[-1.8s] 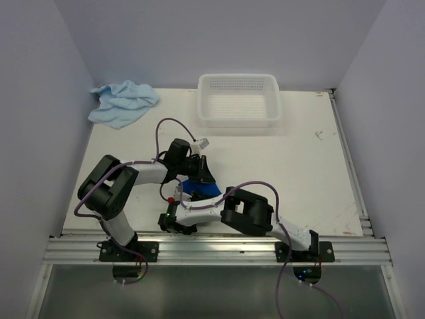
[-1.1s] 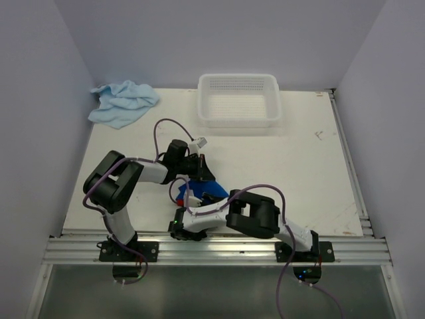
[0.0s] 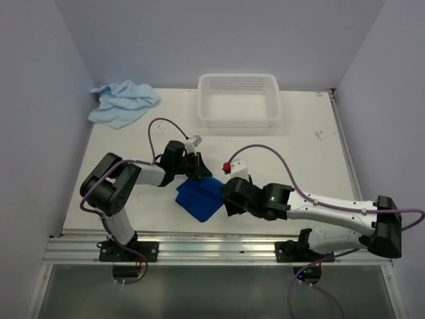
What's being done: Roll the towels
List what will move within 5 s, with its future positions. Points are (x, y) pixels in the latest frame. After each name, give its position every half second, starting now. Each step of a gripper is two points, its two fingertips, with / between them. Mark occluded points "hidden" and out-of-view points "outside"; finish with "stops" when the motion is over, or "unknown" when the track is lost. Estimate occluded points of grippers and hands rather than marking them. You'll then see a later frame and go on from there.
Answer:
dark blue towel: (201, 198) (201, 200) (198, 203) (196, 204) (195, 205) (193, 206) (197, 205) (203, 201) stops
robot's left gripper: (211, 174)/(211, 174) (209, 176)/(209, 176) (205, 179)/(205, 179) (203, 180)/(203, 180) (202, 179)/(202, 179) (202, 180)/(202, 180) (205, 168)/(205, 168) (209, 164)/(209, 164) (213, 165)/(213, 165) (214, 171)/(214, 171) (210, 182)/(210, 182)
robot's right gripper: (226, 205)/(240, 198) (216, 190)/(228, 189) (215, 194)/(227, 192) (212, 189)/(225, 188) (208, 194)/(216, 193) (210, 199)/(214, 198) (215, 202)/(218, 200) (221, 196)/(224, 194) (220, 194)/(223, 192) (212, 200)/(215, 198) (212, 202)/(214, 199)

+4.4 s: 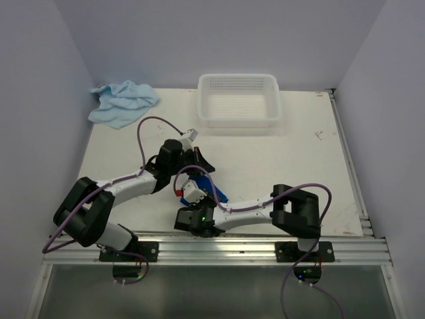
dark blue towel: (205, 197) (203, 199) (202, 201) (202, 201) (200, 203) (198, 204) (197, 204) (196, 205) (200, 203) stops
robot's left gripper: (214, 169)/(214, 169) (211, 181)/(211, 181) (210, 182)/(210, 182) (210, 181)/(210, 181) (209, 182)/(209, 182) (206, 185)/(206, 185) (205, 186)/(205, 186) (204, 186)/(204, 186) (208, 175)/(208, 175) (208, 181)/(208, 181) (203, 188)/(203, 188)
robot's right gripper: (215, 198)/(218, 196) (212, 202)/(214, 199) (211, 204)/(213, 201) (208, 214)/(216, 205) (203, 224)/(213, 214) (207, 198)/(219, 194) (204, 207)/(215, 204) (206, 207)/(212, 204) (209, 206)/(210, 206) (212, 206)/(212, 206) (209, 210)/(210, 210)

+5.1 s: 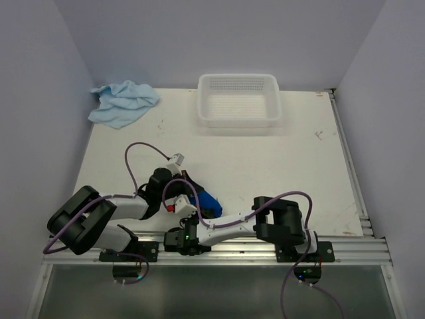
robot's left gripper: (203, 188)/(203, 188) (202, 187)/(202, 187) (201, 188)/(201, 188) (200, 189)/(200, 189) (202, 185)/(202, 185) (204, 179)/(204, 179) (201, 188)/(201, 188) (202, 188)/(202, 188) (202, 187)/(202, 187) (202, 184)/(202, 184) (188, 162)/(188, 162)
robot's right gripper: (208, 211)/(212, 209) (202, 219)/(215, 209) (205, 201)/(221, 192) (200, 210)/(212, 201) (203, 212)/(211, 205) (205, 210)/(215, 202) (201, 215)/(216, 202) (199, 216)/(216, 200) (197, 217)/(211, 201) (201, 213)/(207, 207) (206, 214)/(212, 208)

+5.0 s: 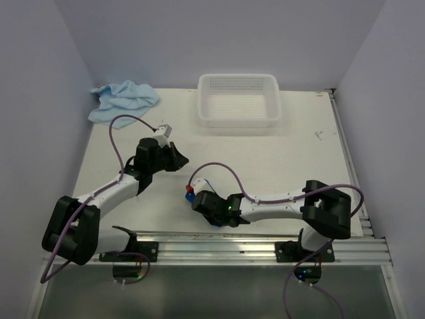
dark blue towel: (207, 205) (215, 177) (219, 130) (232, 96) (242, 99) (252, 102) stops
robot's left gripper: (188, 160)/(188, 160) (184, 161)/(184, 161) (177, 151)/(177, 151) (178, 155)/(178, 155) (178, 157)/(178, 157) (178, 159)/(178, 159) (177, 159)/(177, 159) (175, 157)/(175, 157) (165, 149)/(175, 150) (139, 95)/(160, 91) (113, 120)/(131, 113)
robot's right gripper: (208, 212)/(214, 206) (215, 190)/(221, 185) (220, 132)/(228, 128) (234, 96)/(241, 95) (253, 110)/(259, 110) (252, 112)/(259, 111) (249, 111)/(260, 110) (248, 108)/(263, 106) (251, 85)/(269, 83) (230, 118)/(248, 112) (227, 155)/(242, 149)

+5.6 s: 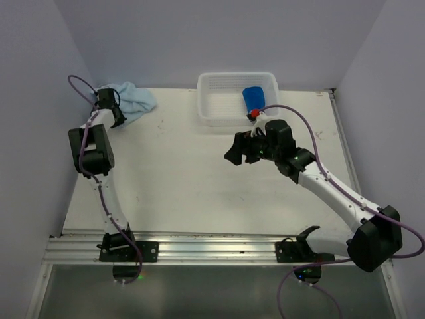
light blue towel: (124, 104) (153, 151) (184, 176) (189, 180) (189, 180) (189, 180) (189, 180) (189, 180) (189, 180) (187, 179) (183, 175)
robot's left gripper: (120, 124)/(120, 124) (183, 155)/(189, 154) (184, 163)/(204, 163) (134, 149)/(155, 142) (119, 160)/(138, 149) (117, 166)/(130, 153) (115, 154)/(122, 144) (119, 153)/(125, 142) (124, 154)/(126, 150) (125, 153)/(125, 153) (120, 120)/(120, 120)
robot's right gripper: (225, 156)/(240, 151) (236, 152)/(253, 148) (248, 169)/(257, 167) (216, 188)/(230, 183) (214, 182)/(229, 178) (221, 191)/(235, 187) (220, 192)/(232, 189) (222, 194)/(233, 190) (226, 192)/(236, 190) (227, 190)/(237, 188) (228, 188)/(238, 185)

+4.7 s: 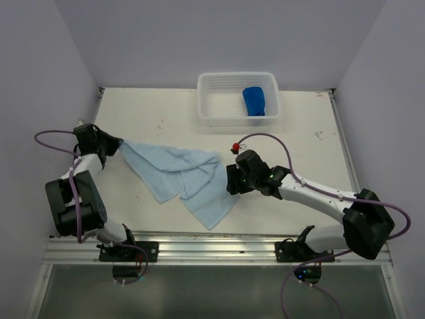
light blue towel: (186, 178) (181, 172) (181, 174) (179, 173) (178, 166) (186, 169) (188, 169) (186, 167) (185, 163) (192, 166) (199, 169)
robot's left gripper: (122, 140)/(122, 140) (128, 128)/(128, 128) (136, 144)/(136, 144) (133, 131)/(133, 131) (122, 117)/(122, 117) (124, 127)/(124, 127) (125, 129)/(125, 129) (127, 118)/(127, 118) (130, 107)/(130, 107) (126, 108)/(126, 108) (142, 145)/(143, 145)
robot's right gripper: (228, 189)/(238, 186) (227, 185)/(235, 183) (212, 183)/(222, 181) (204, 200)/(211, 197) (226, 183)/(226, 183) (245, 185)/(258, 184) (242, 167)/(255, 167) (246, 169)/(261, 170) (249, 165)/(249, 165) (252, 152)/(253, 152) (250, 193)/(261, 191)

